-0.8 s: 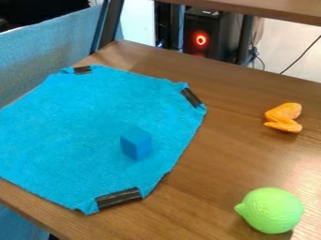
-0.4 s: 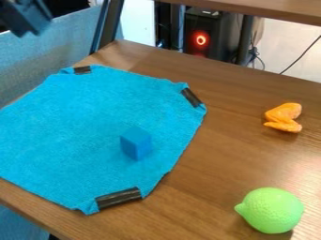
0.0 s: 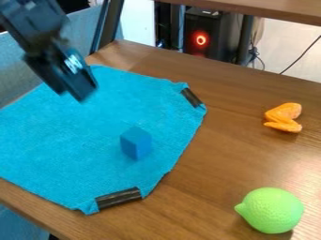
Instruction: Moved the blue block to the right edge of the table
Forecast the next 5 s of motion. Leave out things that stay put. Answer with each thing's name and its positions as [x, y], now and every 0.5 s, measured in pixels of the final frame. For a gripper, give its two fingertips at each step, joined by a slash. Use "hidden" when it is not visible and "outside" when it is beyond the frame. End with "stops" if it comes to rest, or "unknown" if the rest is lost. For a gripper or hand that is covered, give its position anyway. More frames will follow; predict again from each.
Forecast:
blue block: [136, 143] [136, 143] [136, 143] [136, 143] [136, 143] [148, 143] [175, 144] [227, 145] [265, 141] [300, 136] [319, 133]
blue towel with taped corners: [92, 134] [92, 134] [92, 134] [92, 134] [92, 134] [102, 139] [123, 144] [163, 151] [177, 153] [184, 154] [189, 155]
green lime: [271, 210] [271, 210] [271, 210] [271, 210] [271, 210] [271, 210] [272, 212] [274, 215] [277, 217] [280, 219] [282, 220]
orange toy chicken wing: [284, 118] [284, 118] [284, 118] [284, 118] [284, 118] [284, 118] [284, 118] [284, 118] [291, 119] [299, 120] [304, 121]
black robot gripper: [87, 98]/[62, 92] [120, 117]/[95, 103] [143, 131]/[118, 112] [151, 137]/[125, 117] [151, 147]/[126, 128] [162, 148]/[138, 128] [189, 149]/[167, 128] [243, 152]/[219, 129] [276, 149]/[260, 127] [304, 143]/[298, 124] [319, 140]/[319, 122]

